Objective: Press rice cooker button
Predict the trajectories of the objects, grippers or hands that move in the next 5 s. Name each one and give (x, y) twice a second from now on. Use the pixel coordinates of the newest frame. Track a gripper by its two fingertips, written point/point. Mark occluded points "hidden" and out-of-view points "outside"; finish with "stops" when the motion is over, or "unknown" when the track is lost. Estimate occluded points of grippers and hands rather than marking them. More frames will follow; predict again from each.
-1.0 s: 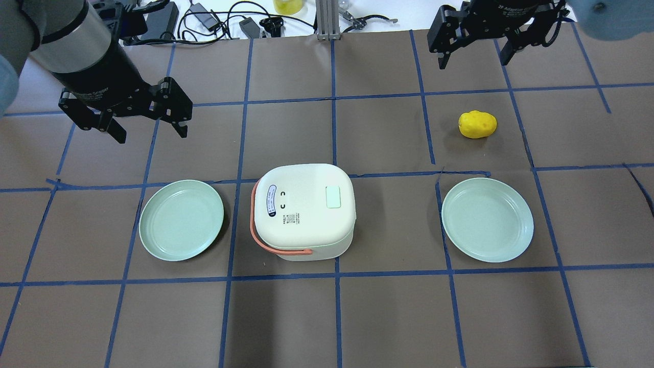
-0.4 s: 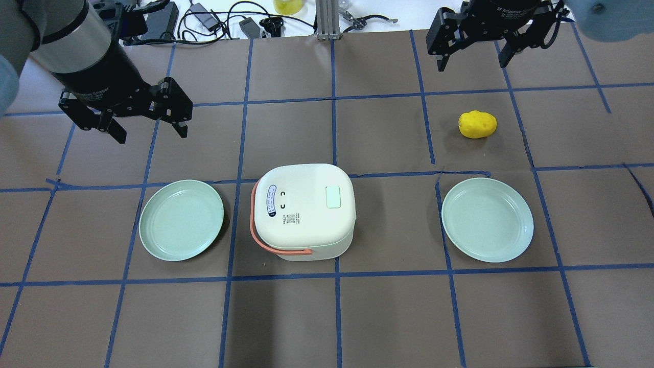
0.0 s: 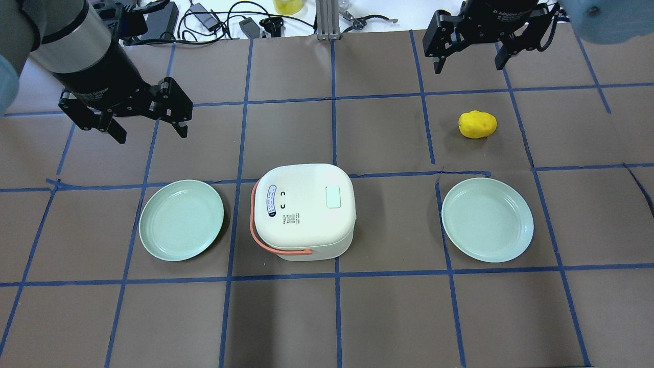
white rice cooker lid: (305, 205) (305, 205) (305, 205) (305, 205) (305, 205) (305, 205) (305, 205) (305, 205) (305, 205) (301, 200) (275, 192)
robot's right gripper: (439, 68)/(496, 65) (433, 71)/(482, 70) (419, 101)/(451, 100) (389, 157)/(402, 157) (369, 180)/(371, 180) (346, 190)/(347, 190) (338, 193)/(340, 193) (337, 195)/(339, 195) (336, 193)/(339, 193) (333, 174)/(356, 175) (356, 129)/(408, 127)

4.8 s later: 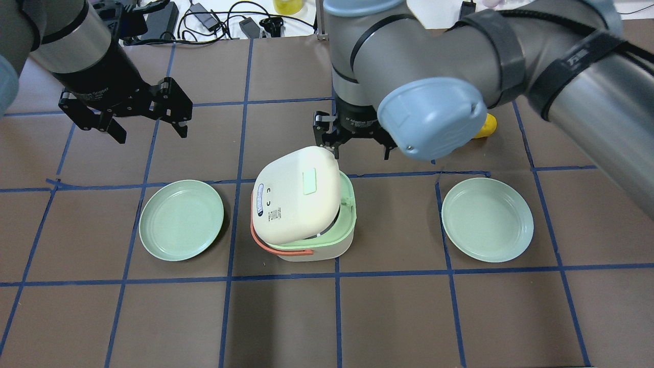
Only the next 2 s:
white rice cooker lid: (296, 195) (253, 188) (247, 187) stops
robot's right gripper: (341, 155)/(383, 156) (383, 100)/(436, 95) (424, 64)/(479, 61) (431, 72)/(488, 70) (436, 82)/(494, 81)

